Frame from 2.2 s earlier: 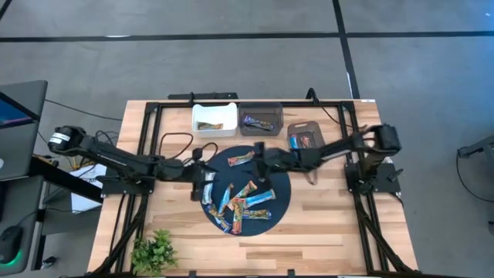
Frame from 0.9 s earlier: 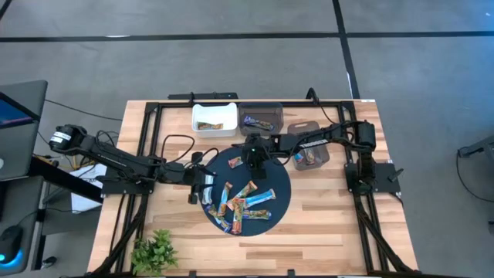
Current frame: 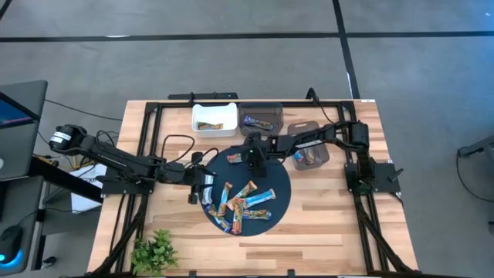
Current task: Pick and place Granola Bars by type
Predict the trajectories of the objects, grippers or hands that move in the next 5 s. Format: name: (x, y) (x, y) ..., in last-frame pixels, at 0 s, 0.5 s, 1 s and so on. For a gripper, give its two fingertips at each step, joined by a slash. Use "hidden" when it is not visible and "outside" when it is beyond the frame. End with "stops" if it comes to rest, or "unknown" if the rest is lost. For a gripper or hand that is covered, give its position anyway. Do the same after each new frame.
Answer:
red granola bar: (240, 158) (239, 156) (240, 153) hidden (303, 141) hidden hidden (304, 144) stops
robot's left gripper: (218, 176)/(217, 184) (217, 176)/(216, 184) (217, 177)/(216, 184) (217, 175)/(216, 182) (219, 173)/(218, 181) (220, 172)/(219, 180) (220, 172)/(219, 179) (220, 180)/(218, 188) (222, 195)/(220, 203) (227, 188)/(227, 196) (225, 185)/(228, 192)
robot's right gripper: (248, 159)/(247, 154) (245, 156)/(245, 154) (249, 153)/(249, 152) (281, 149)/(282, 147) (309, 144)/(310, 143) (313, 144)/(315, 143) (311, 144)/(315, 141) (305, 138)/(313, 132) (303, 143)/(312, 136) (308, 147)/(316, 140) (309, 146)/(316, 140)

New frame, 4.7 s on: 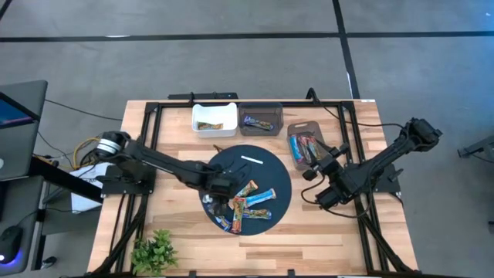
robot's left gripper: (225, 190)/(227, 197) (225, 184)/(228, 190) (223, 179)/(227, 186) (224, 183)/(228, 189) (226, 186)/(226, 186) (232, 178)/(232, 178) (233, 156)/(233, 156) (217, 127)/(217, 127) (207, 104)/(207, 104) (214, 107)/(214, 107) (217, 109)/(218, 111)

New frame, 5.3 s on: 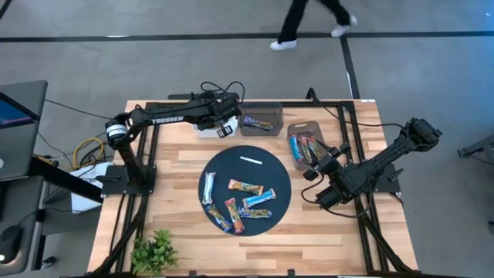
dark blue granola bar: (255, 213) (255, 213) (255, 213) (255, 213) (255, 213) (255, 213) (255, 213) (255, 213) (255, 212) (253, 210) (250, 180)
robot's left gripper: (217, 110)/(220, 115) (234, 142)/(235, 147) (233, 177)/(233, 183) (231, 181)/(231, 187) (213, 167)/(215, 173) (209, 168)/(211, 174) stops
robot's right gripper: (309, 147)/(316, 141) (308, 148)/(315, 142) (303, 153)/(310, 147) (273, 184)/(274, 174) (249, 184)/(248, 175) (240, 199)/(237, 191) (255, 217)/(251, 208) (257, 215)/(254, 207) (257, 212)/(256, 209) (256, 211)/(255, 210) (251, 185)/(250, 184)

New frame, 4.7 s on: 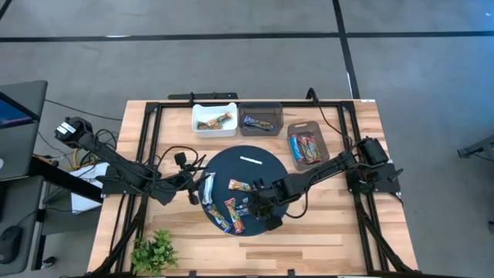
dark blue granola bar: (252, 209) (249, 160) (244, 120) hidden hidden (257, 123) stops
robot's left gripper: (209, 168)/(211, 174) (209, 168)/(211, 174) (209, 168)/(211, 174) (209, 168)/(211, 174) (208, 168)/(210, 174) (210, 172)/(211, 178) (211, 172)/(212, 179) (224, 189)/(224, 196) (219, 197)/(218, 203) (223, 213)/(220, 219) (220, 214)/(217, 219)
robot's right gripper: (255, 210)/(254, 209) (252, 161)/(251, 160) (259, 123)/(260, 122) (261, 118)/(261, 115) (256, 129)/(257, 121) (273, 149)/(273, 141) (277, 180)/(275, 172) (273, 182)/(272, 175) stops

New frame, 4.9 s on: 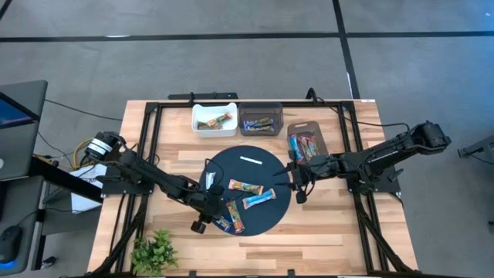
dark blue granola bar: (219, 219) (218, 219) (218, 218) (232, 175) (246, 132) (254, 112) (261, 120) stops
robot's left gripper: (221, 214)/(218, 220) (218, 214)/(216, 218) (219, 217)/(218, 218) (239, 193)/(239, 193) (254, 132)/(254, 132) (255, 111)/(255, 111) (261, 108)/(262, 111) (257, 107)/(259, 114) (237, 137)/(237, 145) (230, 167)/(229, 175) (228, 173)/(227, 181)
robot's right gripper: (274, 184)/(273, 176) (275, 184)/(273, 176) (275, 184)/(273, 176) (275, 184)/(273, 176) (275, 184)/(273, 176) (275, 184)/(273, 176) (275, 183)/(274, 176) (275, 183)/(274, 176) (274, 184)/(273, 176) (264, 188)/(262, 181) (252, 194)/(251, 187)

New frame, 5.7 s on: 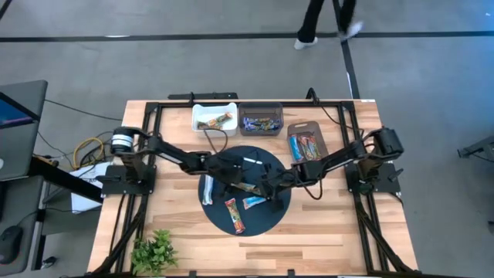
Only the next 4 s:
orange granola bar: (246, 187) (247, 184) (241, 171) (220, 130) (214, 111) (217, 120) stops
robot's left gripper: (247, 183)/(245, 190) (247, 181)/(245, 187) (249, 173)/(249, 176) (219, 124)/(220, 126) (210, 111)/(211, 114) (206, 105)/(211, 113) (202, 151)/(207, 159) (205, 179)/(205, 189) (213, 189)/(209, 199)

